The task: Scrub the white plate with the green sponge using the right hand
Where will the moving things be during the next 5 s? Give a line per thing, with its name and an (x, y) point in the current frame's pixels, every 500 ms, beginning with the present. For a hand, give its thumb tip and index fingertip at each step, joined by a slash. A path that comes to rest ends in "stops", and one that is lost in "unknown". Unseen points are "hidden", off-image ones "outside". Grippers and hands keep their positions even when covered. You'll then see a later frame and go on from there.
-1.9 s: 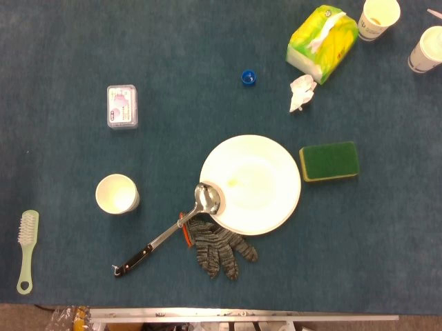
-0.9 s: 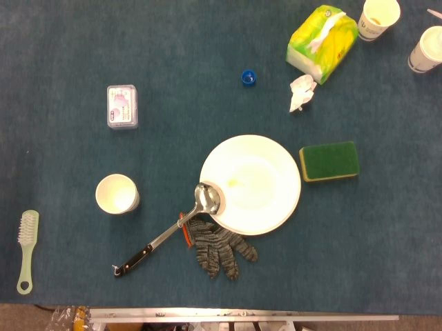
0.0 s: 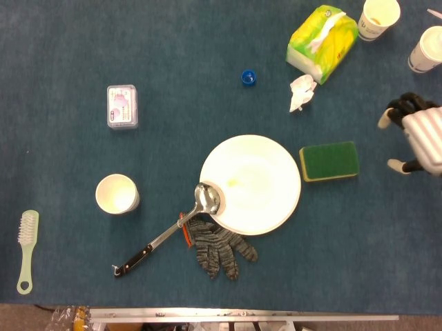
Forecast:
green and yellow sponge: (329, 161) (329, 161) (329, 161) (329, 161) (318, 153) (316, 149) (321, 151) (296, 158) (265, 164) (248, 165) (242, 179)
right robot hand: (389, 163)/(381, 126) (362, 172)/(352, 137) (349, 179)/(342, 141) (347, 179)/(340, 142) (337, 167)/(327, 133) (338, 161)/(322, 128) (343, 163)/(327, 130) (316, 168)/(296, 137) (285, 171)/(262, 142) (267, 170)/(242, 144) (260, 183)/(235, 159)

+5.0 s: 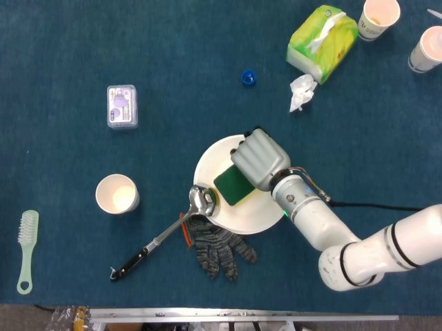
green and yellow sponge: (242, 179) (238, 181) (250, 172) (244, 175) (249, 172) (259, 169) (252, 176) (248, 178) (265, 169) (298, 160) (324, 163)
right robot hand: (260, 183)/(235, 159) (256, 185)/(231, 161) (269, 176)/(243, 152) (262, 179)/(236, 155) (267, 177)/(241, 153) (278, 173)/(252, 149) (270, 180)/(243, 157) (266, 182)/(239, 159) (283, 174)/(257, 150) (318, 167)/(295, 139) (345, 171)/(324, 140)

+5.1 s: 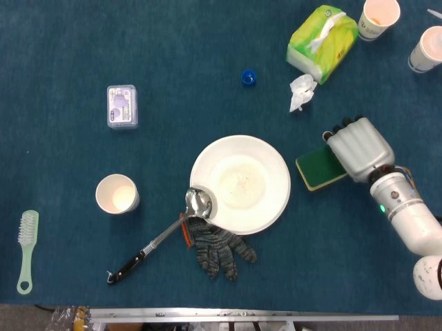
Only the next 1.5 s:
right robot hand: (348, 172)/(327, 141) (351, 174)/(314, 125) (369, 152)/(345, 99) outside

